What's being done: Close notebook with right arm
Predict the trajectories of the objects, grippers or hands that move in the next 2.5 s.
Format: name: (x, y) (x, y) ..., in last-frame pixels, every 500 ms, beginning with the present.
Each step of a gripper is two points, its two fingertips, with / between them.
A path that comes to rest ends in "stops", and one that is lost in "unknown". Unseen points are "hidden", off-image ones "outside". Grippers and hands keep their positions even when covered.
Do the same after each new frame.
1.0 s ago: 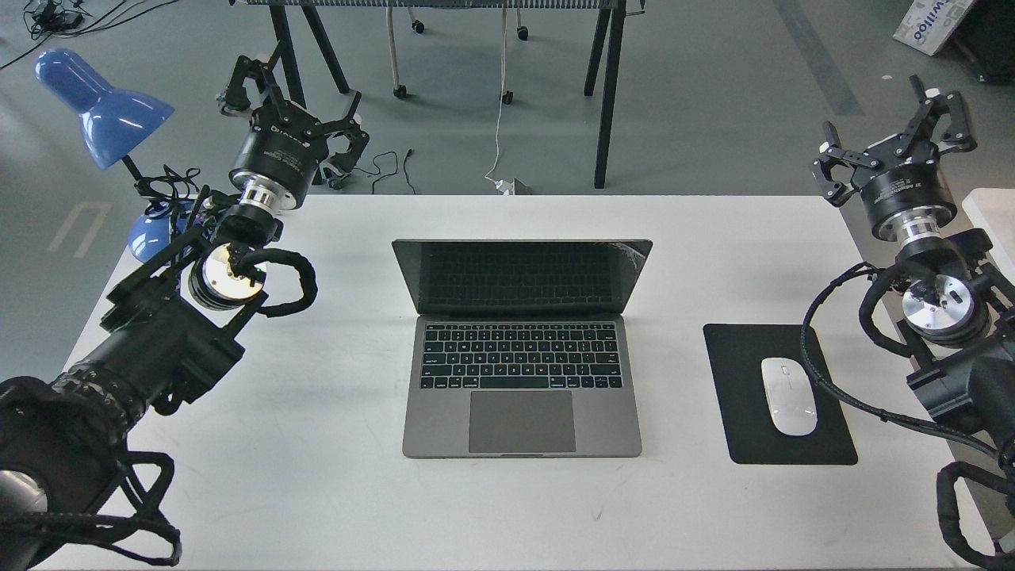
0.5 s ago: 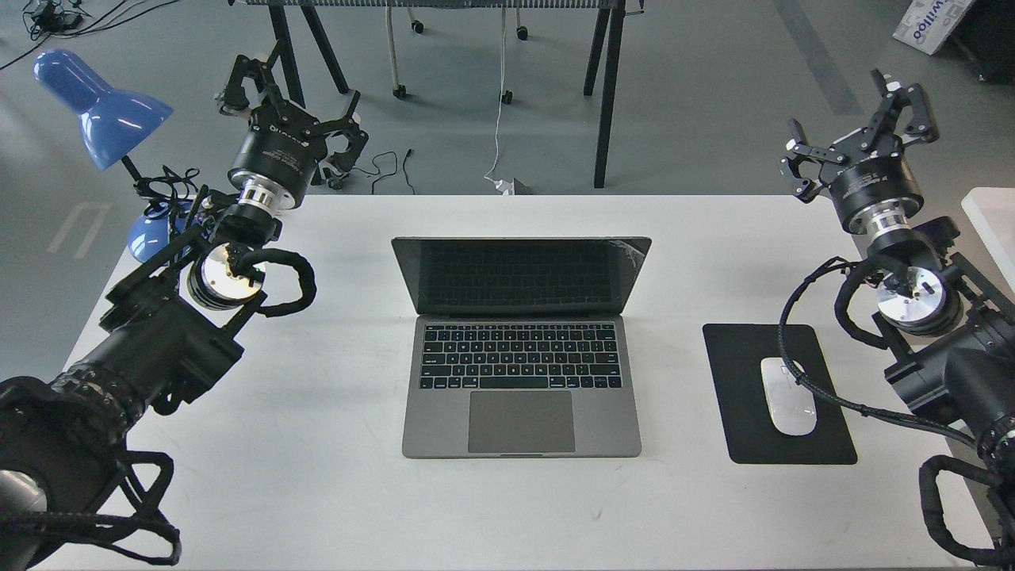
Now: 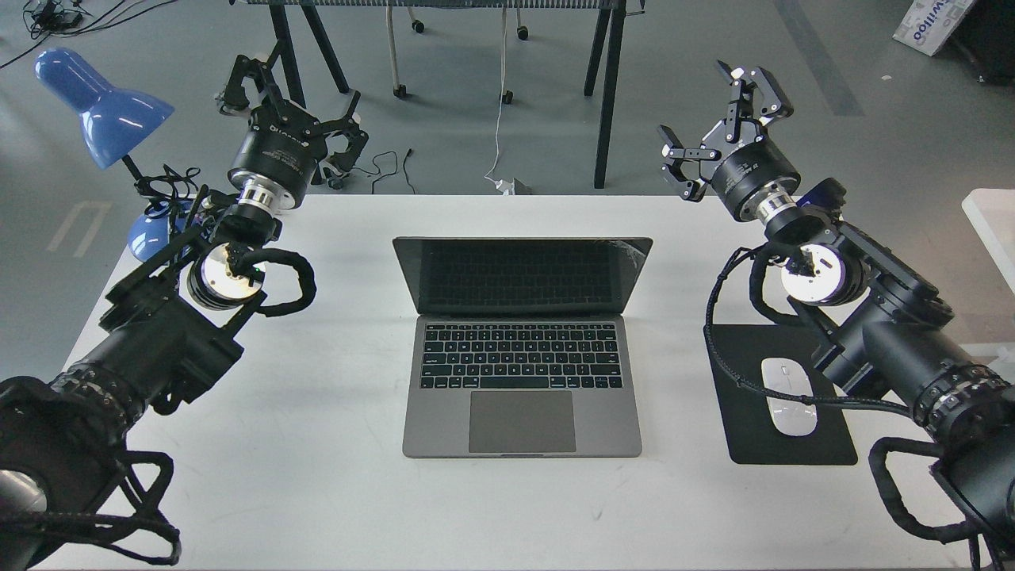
grey laptop: (522, 346) (522, 357) (522, 384) stops
robot's right gripper: (708, 67)/(657, 126) (615, 129)/(578, 193) (599, 230)/(578, 294) (573, 322)/(574, 379) (578, 334)/(582, 389) (604, 222)/(589, 281)

